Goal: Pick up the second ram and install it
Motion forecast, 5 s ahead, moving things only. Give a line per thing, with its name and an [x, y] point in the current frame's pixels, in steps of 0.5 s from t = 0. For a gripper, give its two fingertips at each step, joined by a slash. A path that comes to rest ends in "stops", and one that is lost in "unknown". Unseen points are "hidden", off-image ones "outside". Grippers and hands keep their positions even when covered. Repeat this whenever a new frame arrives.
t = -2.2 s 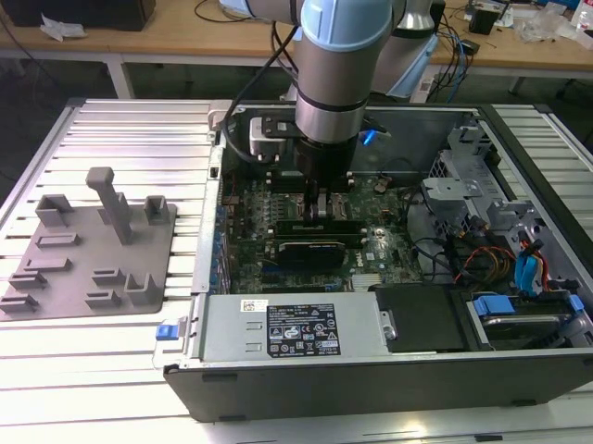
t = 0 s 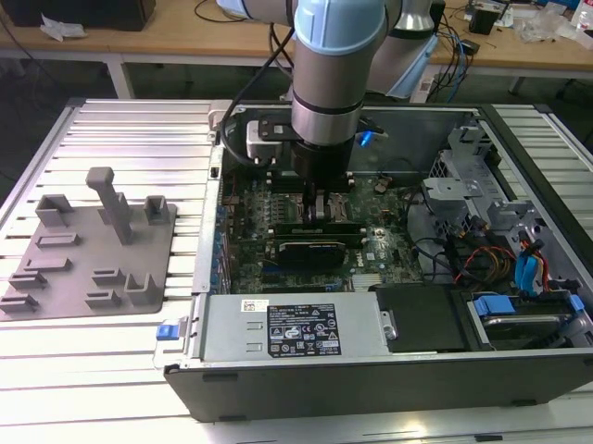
gripper: [303, 238]/[303, 238] [303, 235]/[304, 239] [304, 229]/[305, 233] [312, 229]/[312, 233] [312, 230]/[312, 232] [313, 230]/[313, 230] [315, 230]/[315, 230] [315, 230]/[315, 230] [316, 230]/[316, 230] [328, 230]/[328, 230] [342, 232]/[342, 232]

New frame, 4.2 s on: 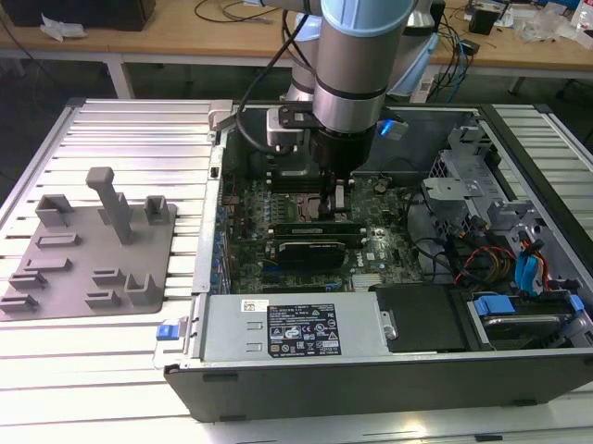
gripper: [317, 230]/[317, 230] [334, 231]/[334, 231] [345, 233]/[345, 233] [347, 234]/[347, 234] [347, 235]/[347, 235] [347, 236]/[347, 236] [347, 236]/[347, 236] [349, 230]/[349, 230] [349, 230]/[349, 230] [343, 230]/[343, 230] [333, 230]/[333, 230]

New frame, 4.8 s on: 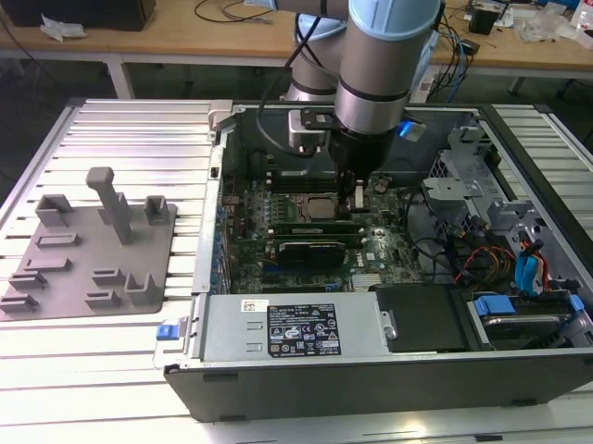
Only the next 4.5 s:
gripper: [336, 230]/[336, 230] [323, 230]/[323, 230] [305, 230]/[305, 230] [293, 230]/[293, 230] [291, 231]/[291, 231] [291, 234]/[291, 234] [291, 236]/[291, 236] [291, 237]/[291, 237] [291, 237]/[291, 237] [291, 232]/[291, 232]

